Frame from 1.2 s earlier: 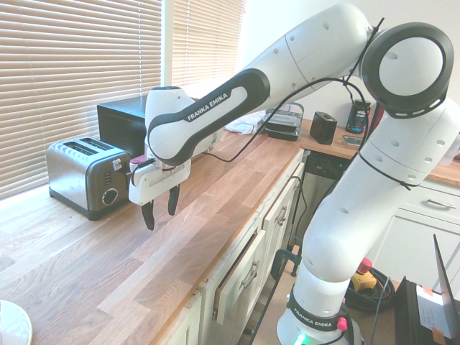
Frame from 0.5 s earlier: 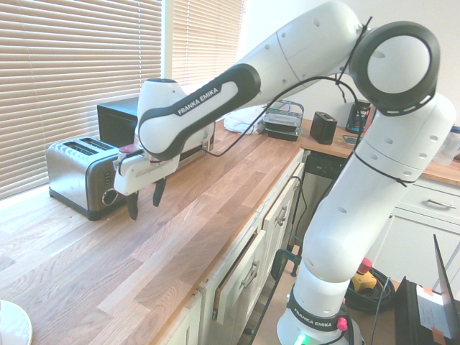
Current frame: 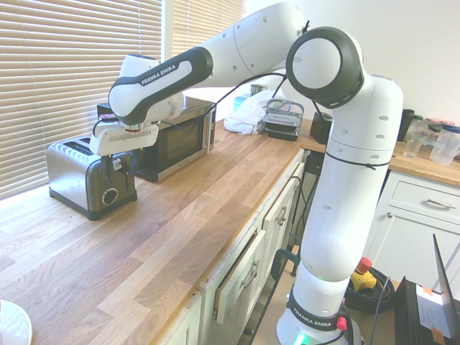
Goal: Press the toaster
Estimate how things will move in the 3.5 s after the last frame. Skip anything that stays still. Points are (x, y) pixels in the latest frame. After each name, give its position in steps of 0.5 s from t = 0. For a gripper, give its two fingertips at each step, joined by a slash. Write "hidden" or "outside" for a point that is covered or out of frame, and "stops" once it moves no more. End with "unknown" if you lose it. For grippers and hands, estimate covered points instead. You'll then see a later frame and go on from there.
toaster lever: (129, 172) (129, 172) (129, 172) (129, 172) (129, 172) (129, 173) (129, 178) (129, 181)
robot gripper: (110, 183)/(132, 174) (109, 173)/(132, 168) (111, 174)/(133, 169) (117, 173)/(131, 169) (123, 172)/(130, 170) (127, 172)/(130, 171) (128, 178)/(131, 176) (129, 180)/(132, 179)

